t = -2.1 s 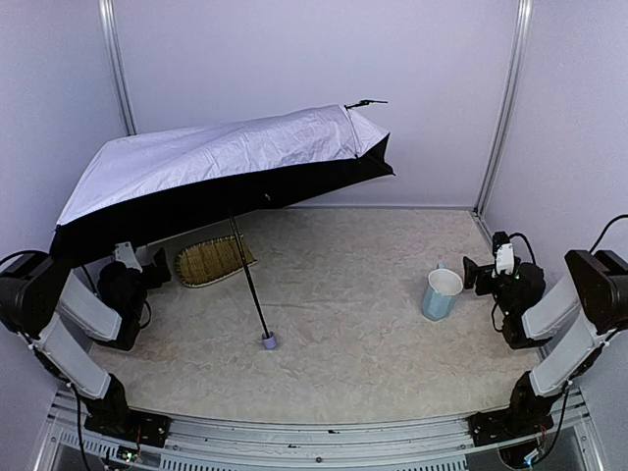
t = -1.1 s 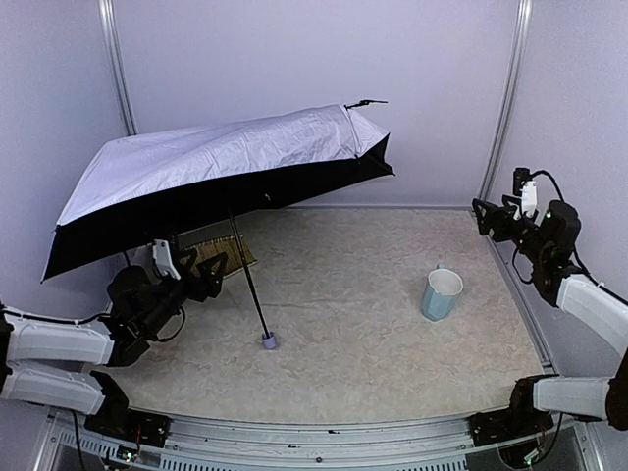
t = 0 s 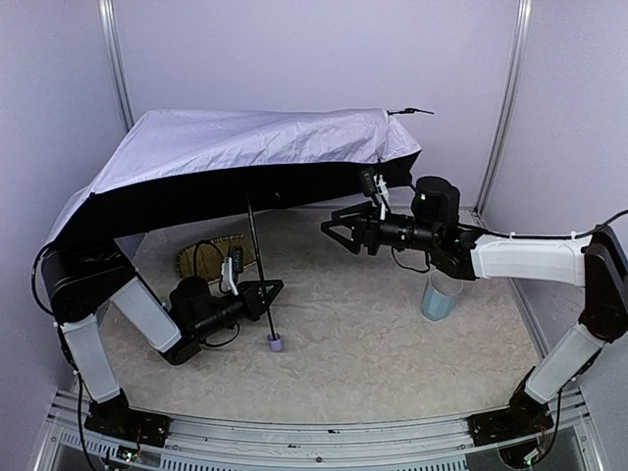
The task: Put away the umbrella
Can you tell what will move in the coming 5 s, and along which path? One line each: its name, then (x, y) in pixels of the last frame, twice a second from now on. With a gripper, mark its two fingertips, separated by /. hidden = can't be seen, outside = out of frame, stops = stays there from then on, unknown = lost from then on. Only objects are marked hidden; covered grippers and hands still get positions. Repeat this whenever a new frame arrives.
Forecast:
lavender folding umbrella: (235, 175) (263, 147) (275, 139) (281, 144) (296, 145) (323, 139) (338, 180) (334, 186) (335, 199) (343, 194) (341, 192)
robot's left gripper: (280, 283)/(281, 283) (321, 281)/(322, 282) (330, 282)/(331, 282) (329, 282)/(330, 283) (328, 274)/(330, 275) (327, 265)/(329, 265) (323, 268)/(338, 276) (327, 275)/(341, 284) (339, 284)/(340, 285) stops
robot's right gripper: (325, 226)/(335, 216) (286, 141)/(291, 143) (291, 131)/(292, 134) (293, 134)/(293, 135) (312, 136)/(329, 137) (326, 142)/(342, 141) (319, 140)/(323, 140) (311, 139)/(315, 140) (314, 137)/(322, 137) (323, 135)/(332, 135) (322, 138)/(332, 138)

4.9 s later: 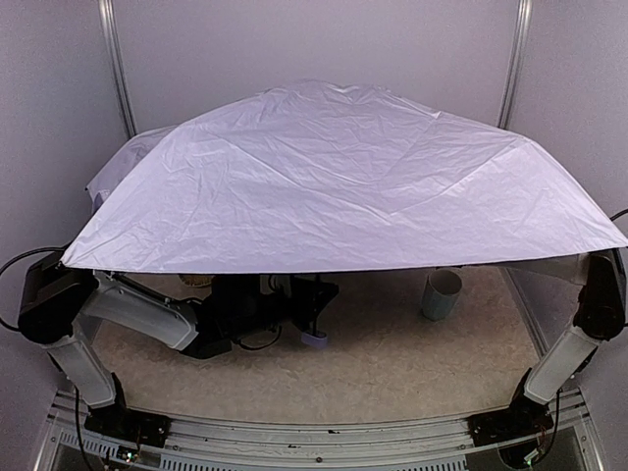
lavender folding umbrella: (343, 192) (332, 189) (308, 193) (293, 168) (297, 185) (329, 193) (346, 164) (372, 177) (337, 223) (318, 239) (302, 284)
robot's left gripper: (335, 287)/(337, 288) (331, 284)/(332, 285) (305, 269)/(306, 270) (302, 274)/(303, 275) (301, 277)/(302, 277) (296, 262)/(308, 271) (261, 259)/(270, 295) (161, 149)/(188, 160) (249, 125)/(279, 133) (235, 75)/(264, 78) (273, 233)/(294, 242)
robot's right gripper: (321, 138)/(334, 138) (321, 138)/(325, 138) (292, 133)/(297, 132) (285, 158)/(291, 156) (290, 164)/(296, 162) (315, 183)/(320, 182) (357, 91)/(362, 90) (354, 114)/(359, 111) (286, 162)/(290, 158) (254, 144)/(258, 139) (284, 280)/(286, 276)

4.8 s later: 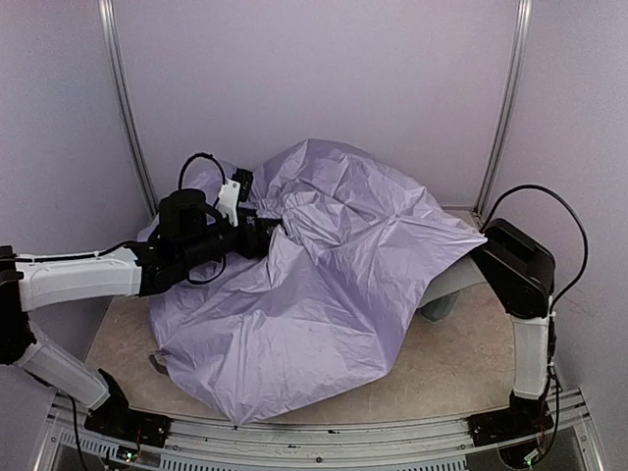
lavender folding umbrella: (299, 277) (309, 299) (290, 196) (292, 309) (296, 314) (271, 228) (270, 304) (285, 305) (323, 255) (343, 226) (309, 262)
robot's left gripper: (265, 216)/(287, 225) (276, 230)/(296, 239) (254, 96)/(282, 104) (281, 251)/(302, 264) (279, 243)/(299, 254) (251, 119)/(281, 126) (261, 237)/(281, 243) (266, 259)/(285, 262) (239, 214)/(269, 231) (246, 223)/(275, 243) (255, 235)/(286, 258)
robot's right gripper: (278, 266)/(281, 261) (287, 277)/(290, 272) (255, 157)/(258, 151) (275, 292)/(278, 288) (279, 292)/(282, 287) (234, 192)/(237, 186) (259, 285)/(261, 280) (272, 306)/(274, 302) (303, 219)/(306, 214) (351, 184)/(355, 179) (349, 247)/(351, 241)

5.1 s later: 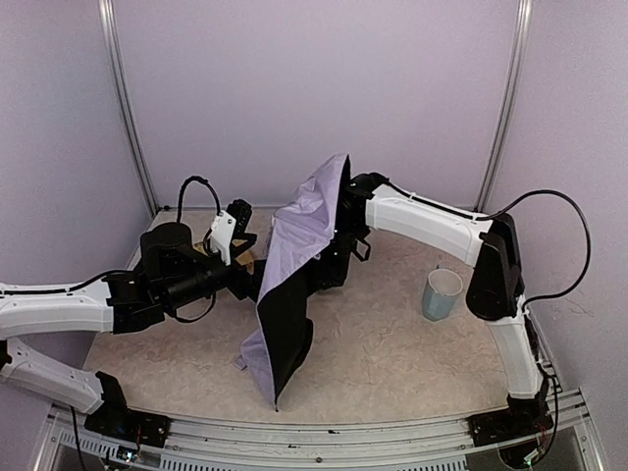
lavender folding umbrella: (294, 279) (283, 298) (299, 296) (306, 299) (281, 289) (276, 288) (277, 285) (291, 242) (343, 128) (348, 110) (346, 115)
robot's left gripper: (256, 238)/(288, 261) (258, 237)/(289, 265) (302, 245)/(324, 278) (312, 251)/(312, 251) (275, 247)/(275, 247) (275, 249)/(275, 249) (276, 250)/(276, 250) (238, 207)/(265, 224) (226, 198)/(249, 218) (294, 262)/(309, 303) (310, 268)/(324, 290)
robot's right gripper: (323, 287)/(328, 267) (314, 320)/(319, 294) (304, 310)/(308, 293) (321, 322)/(325, 304) (328, 320)/(333, 297) (313, 308)/(321, 288) (308, 305)/(312, 296) (331, 255)/(336, 246) (373, 120)/(377, 112) (378, 105)/(381, 99) (378, 109)/(381, 102)

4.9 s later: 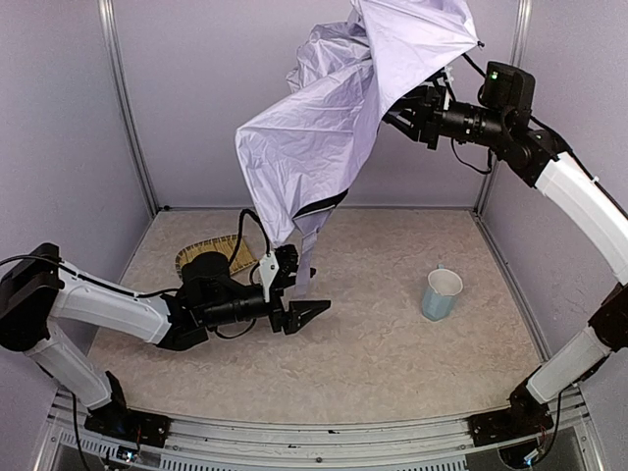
lavender folding umbrella: (345, 113) (348, 122) (337, 265) (312, 330) (300, 344) (308, 340) (312, 339) (310, 343) (307, 346) stops
robot's left gripper: (314, 272)/(328, 302) (302, 279)/(302, 279) (305, 232)/(305, 232) (312, 239)/(312, 240) (282, 206)/(307, 218) (257, 184)/(292, 199) (300, 318)/(305, 370) (313, 309)/(313, 310) (310, 314)/(310, 314) stops
robot's right gripper: (378, 107)/(381, 100) (381, 114)/(385, 107) (365, 263)/(359, 247) (336, 365)/(335, 356) (335, 368)/(335, 362) (340, 361)/(340, 356) (341, 355)/(341, 352) (337, 363)/(337, 359) (333, 375)/(332, 370) (342, 343)/(351, 324) (301, 374)/(305, 327)

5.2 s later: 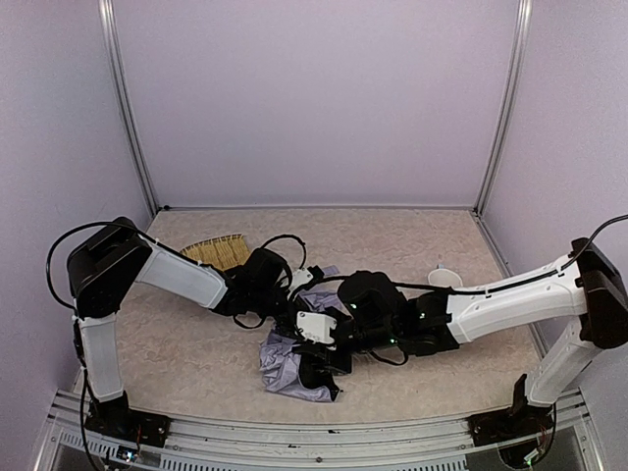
lavender folding umbrella: (305, 349) (309, 334) (310, 340) (310, 338) (312, 336) (319, 327) (323, 323) (322, 322) (322, 320) stops
robot's left gripper: (311, 315)/(311, 315) (312, 315)/(312, 315) (301, 301)/(313, 313) (280, 259)/(298, 283) (291, 341)/(295, 379) (305, 344)/(307, 361) (310, 348)/(311, 359) (314, 351)/(315, 359) (314, 352)/(315, 358) (309, 339)/(312, 354) (275, 294)/(282, 323)
robot's right gripper: (294, 352)/(294, 347) (318, 297)/(318, 296) (320, 333)/(320, 333) (320, 332)/(321, 332) (323, 334)/(323, 333) (329, 331)/(332, 327) (357, 301)/(369, 282) (338, 359)/(338, 323) (332, 355)/(333, 322) (328, 348)/(328, 337) (332, 352)/(332, 343)

